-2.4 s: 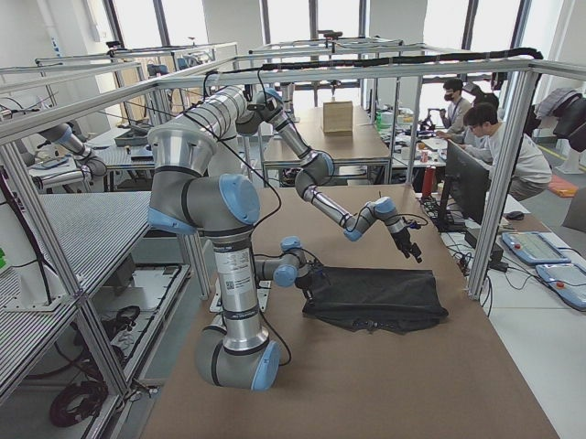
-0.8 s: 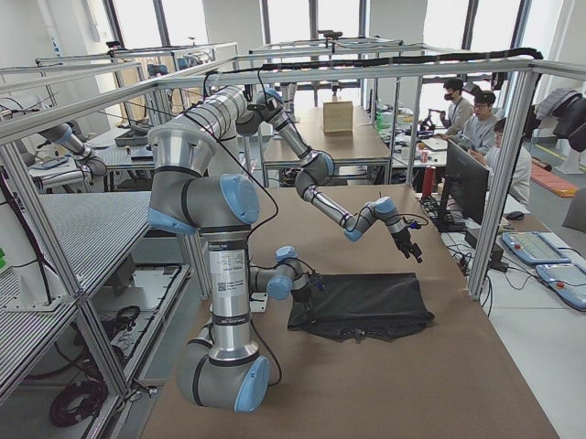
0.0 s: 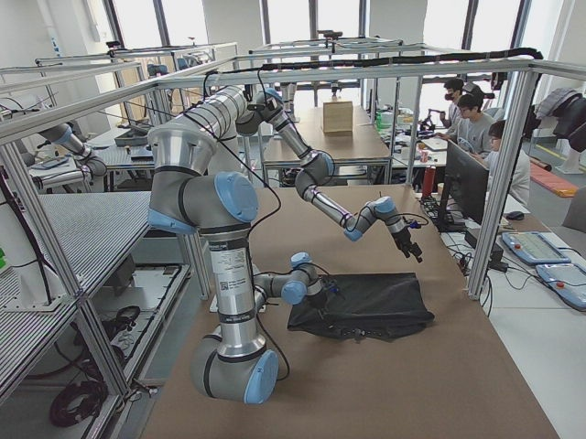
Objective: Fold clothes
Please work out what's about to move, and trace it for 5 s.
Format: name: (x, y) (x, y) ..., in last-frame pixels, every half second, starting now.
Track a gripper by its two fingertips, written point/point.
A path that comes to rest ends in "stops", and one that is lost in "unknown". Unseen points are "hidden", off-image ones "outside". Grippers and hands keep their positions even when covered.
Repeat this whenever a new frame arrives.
left gripper: (331, 328)/(330, 327) (338, 332)/(337, 330) (349, 329)/(348, 327) (362, 324)/(361, 322) (372, 320)/(371, 318) (377, 323)/(376, 321) (381, 326)/(380, 324) (365, 327)/(365, 324) (330, 327)/(333, 322) (296, 327)/(300, 320) (284, 327)/(290, 320)

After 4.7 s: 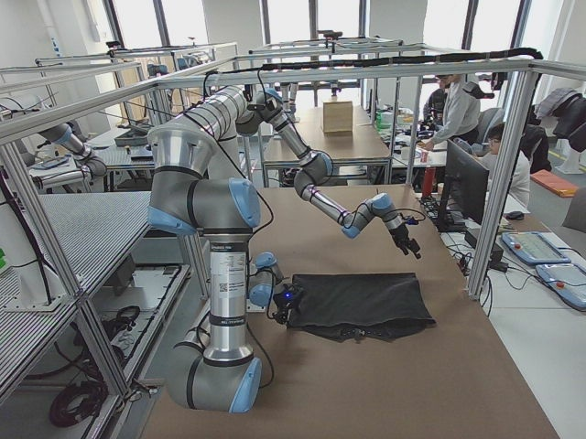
left gripper: (283, 327)/(288, 319) (285, 328)/(291, 320) (288, 327)/(293, 321) (294, 325)/(296, 322) (297, 320)/(297, 318) (298, 313)/(299, 312) (296, 310)/(297, 308) (292, 309)/(293, 307) stops
right gripper: (407, 254)/(419, 258) (407, 254)/(419, 258) (407, 254)/(419, 258) (407, 254)/(419, 258) (403, 253)/(416, 257) (397, 252)/(410, 255) (374, 254)/(386, 257) (331, 260)/(341, 262) (300, 266)/(308, 267) (293, 272)/(300, 272) (293, 269)/(299, 269)

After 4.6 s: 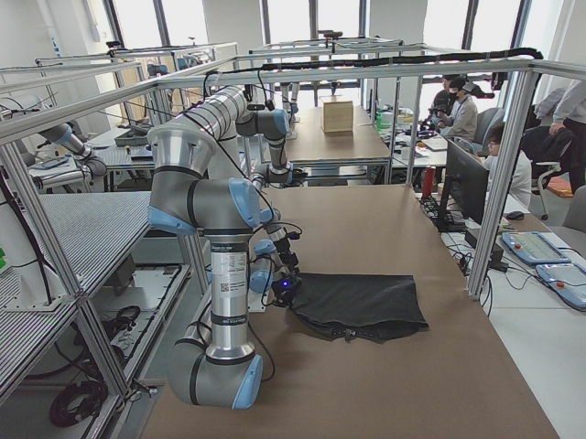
black garment: (357, 305) (357, 305) (358, 304) (359, 302) (367, 300) (376, 298) (381, 300) (386, 302) stops
left gripper: (289, 308)/(290, 306) (291, 305)/(292, 303) (293, 301)/(294, 299) (299, 298)/(300, 296) (331, 293)/(332, 292) (364, 289)/(365, 287) (387, 303)/(387, 299) (409, 317)/(408, 311) (434, 335)/(432, 328) (481, 399)/(483, 391) outside
right gripper: (292, 273)/(299, 273) (294, 268)/(299, 268) (295, 264)/(299, 264) (300, 260)/(302, 260) (331, 250)/(333, 250) (362, 240)/(364, 240) (381, 244)/(385, 244) (398, 249)/(406, 249) (415, 251)/(424, 251) (414, 214)/(419, 216) (398, 199)/(402, 200)

